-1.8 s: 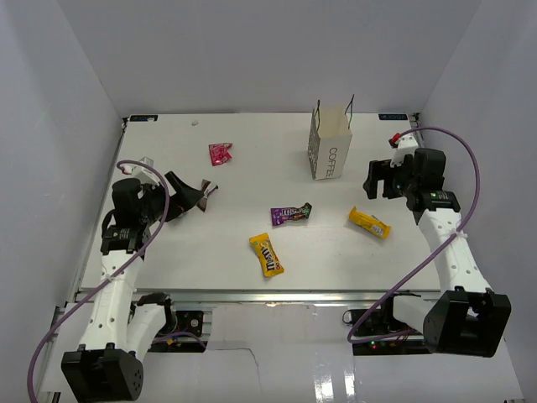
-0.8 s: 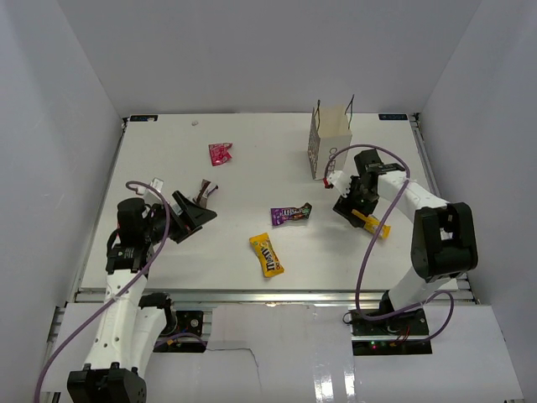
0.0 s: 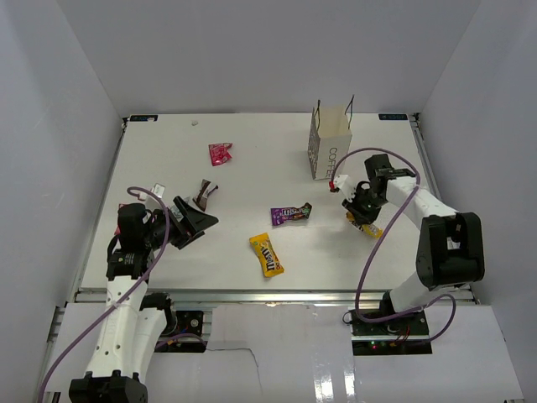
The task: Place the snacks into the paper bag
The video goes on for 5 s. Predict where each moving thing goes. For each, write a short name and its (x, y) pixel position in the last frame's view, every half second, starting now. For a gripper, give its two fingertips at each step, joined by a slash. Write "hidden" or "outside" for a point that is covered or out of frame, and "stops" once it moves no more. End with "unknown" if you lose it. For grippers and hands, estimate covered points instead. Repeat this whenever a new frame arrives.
yellow candy packet: (364, 224) (341, 131) (328, 100) hidden hidden hidden hidden hidden hidden hidden hidden
yellow M&M's packet: (267, 254) (267, 254) (267, 254) (267, 254) (267, 254) (270, 255) (285, 221) (325, 123) (337, 103) (339, 101) hidden
robot's left gripper: (203, 230)/(216, 219) (205, 229)/(218, 218) (207, 231)/(219, 220) (222, 236)/(238, 224) (248, 261)/(272, 250) (260, 255)/(278, 249) (280, 223)/(285, 222) (323, 110)/(329, 111) (340, 92)/(346, 94) (329, 90)/(336, 92) (325, 93)/(346, 98)
robot's right gripper: (357, 223)/(358, 221) (333, 107)/(334, 105) (326, 94)/(329, 91) (328, 105)/(339, 93) (344, 180)/(358, 157) (340, 229)/(350, 209) (336, 239)/(346, 221) stops

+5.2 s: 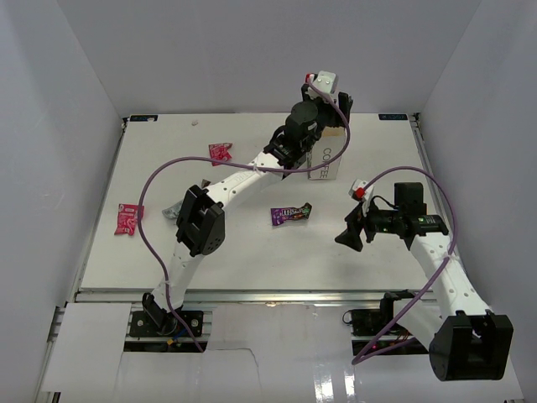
purple M&M's packet: (290, 214) (290, 214) (290, 214) (291, 213) (291, 209) (320, 115) (323, 88) (315, 120) hidden hidden hidden
robot's left gripper: (329, 94)/(352, 100) (286, 116)/(312, 127) (198, 197)/(219, 194) (208, 212)/(231, 206) (208, 222)/(229, 215) (212, 226)/(234, 219) (215, 228)/(236, 221) (217, 229)/(239, 222) (215, 214)/(241, 205) (192, 191)/(217, 197) (200, 185)/(213, 190)
robot's right gripper: (335, 239)/(344, 220) (311, 228)/(304, 203) (286, 221)/(280, 199) (291, 228)/(287, 209) (285, 216)/(285, 213) (310, 118)/(312, 115) (318, 81)/(320, 78) (313, 106)/(323, 94) (330, 112)/(343, 88) (332, 249)/(334, 226) (330, 250)/(333, 226)

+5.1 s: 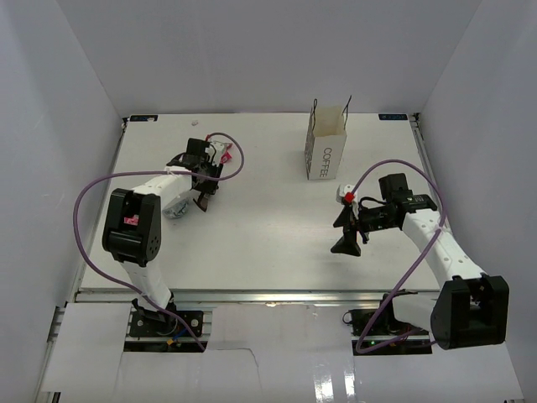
brown snack wrapper: (205, 196) (211, 197) (248, 210) (265, 232) (269, 238) (274, 226) (293, 169) (317, 93) (327, 84) (329, 76) hidden
robot's left gripper: (203, 186)/(213, 190) (212, 189)/(214, 189) (244, 201)/(246, 202) (272, 230)/(273, 230) (274, 229)/(275, 229) (272, 223)/(278, 225) (236, 173)/(254, 183) (214, 202)/(234, 207) stops
robot's right gripper: (330, 249)/(333, 226) (329, 248)/(331, 226) (312, 244)/(308, 216) (283, 232)/(270, 206) (285, 244)/(273, 224) (278, 230)/(276, 226) (309, 144)/(311, 140) (327, 107)/(331, 106) (327, 96)/(331, 96) (332, 92)/(336, 92) (326, 102)/(339, 101)

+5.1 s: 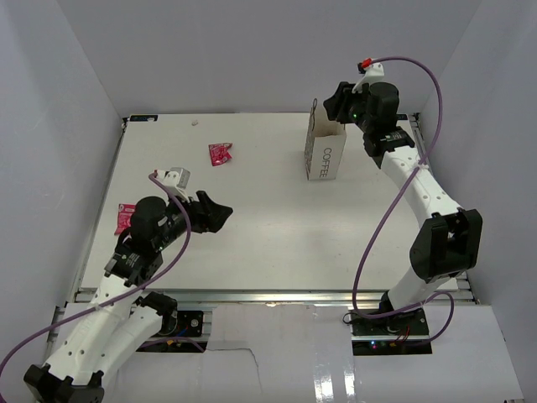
silver-blue snack packet: hidden hidden (177, 208) (181, 206) (213, 202) (256, 228) (258, 230) (270, 203) (305, 130) (331, 92) hidden
robot's left gripper: (211, 205)/(231, 208) (183, 223)/(211, 217) (172, 199)/(191, 203) (187, 204)/(189, 204) (220, 188)/(221, 188) (264, 227)/(264, 228) (264, 226)/(264, 226) (257, 203)/(262, 219) (180, 194)/(206, 184) (168, 212)/(192, 198) (166, 214)/(191, 200)
robot's right gripper: (325, 102)/(339, 102) (308, 178)/(311, 150) (324, 256)/(320, 228) (324, 257)/(320, 230) (315, 250)/(309, 221) (270, 230)/(261, 198) (263, 236)/(259, 228) (265, 228)/(264, 226) (316, 111)/(318, 110) (328, 104)/(330, 104) (317, 112)/(335, 110)

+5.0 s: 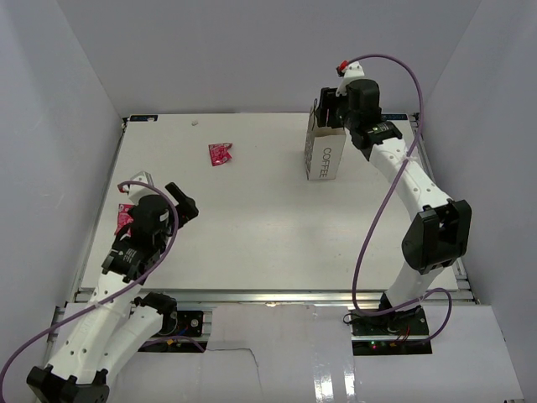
flat red snack packet: (129, 219) hidden hidden hidden (135, 215) (176, 200) (239, 214) (247, 224) (247, 225) (264, 197) (317, 105)
robot's left gripper: (166, 214)/(191, 200) (145, 216)/(168, 202) (121, 213)/(147, 206) (120, 217)/(144, 213) (140, 211)/(143, 211) (186, 200)/(186, 200) (233, 213)/(233, 213) (240, 222)/(240, 222) (242, 224)/(242, 224) (230, 180)/(244, 190) (210, 184)/(231, 186)
robot's right gripper: (317, 112)/(335, 110) (311, 162)/(324, 134) (319, 228)/(324, 200) (320, 229)/(325, 200) (321, 228)/(327, 200) (316, 235)/(319, 208) (291, 235)/(281, 207) (257, 234)/(240, 209) (249, 226)/(245, 221) (258, 217)/(258, 216) (320, 104)/(320, 103)

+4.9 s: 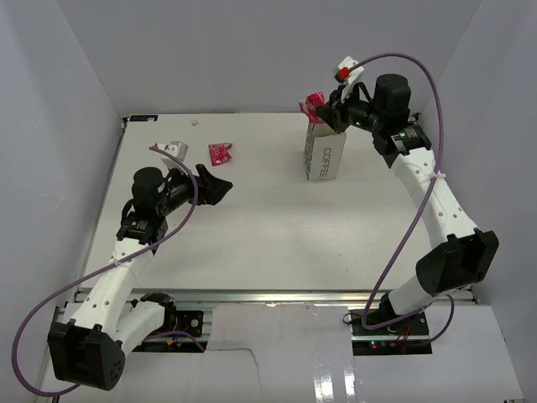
flat red snack packet: (314, 107) (336, 90) (318, 128) (316, 132) stops
crumpled red snack packet: (220, 154) (220, 154) (220, 154) (220, 154) hidden hidden (238, 170) (258, 218) (259, 233) (260, 238) (259, 241)
robot's left gripper: (211, 180)/(231, 183) (206, 186)/(227, 185) (203, 183)/(224, 174) (210, 166)/(232, 161) (209, 150)/(229, 150) (220, 147)/(221, 147) (241, 181)/(241, 181) (257, 233)/(257, 233) (255, 244)/(255, 244) (256, 249)/(256, 249) (255, 249)/(255, 250)
robot's right gripper: (315, 112)/(315, 111) (336, 90)/(337, 90) (324, 103)/(343, 101) (323, 200)/(330, 171) (328, 239)/(332, 212) (325, 238)/(328, 212) (316, 239)/(317, 214) (285, 241)/(270, 216) (276, 244)/(261, 225) (270, 240)/(256, 220) (261, 241)/(257, 235)

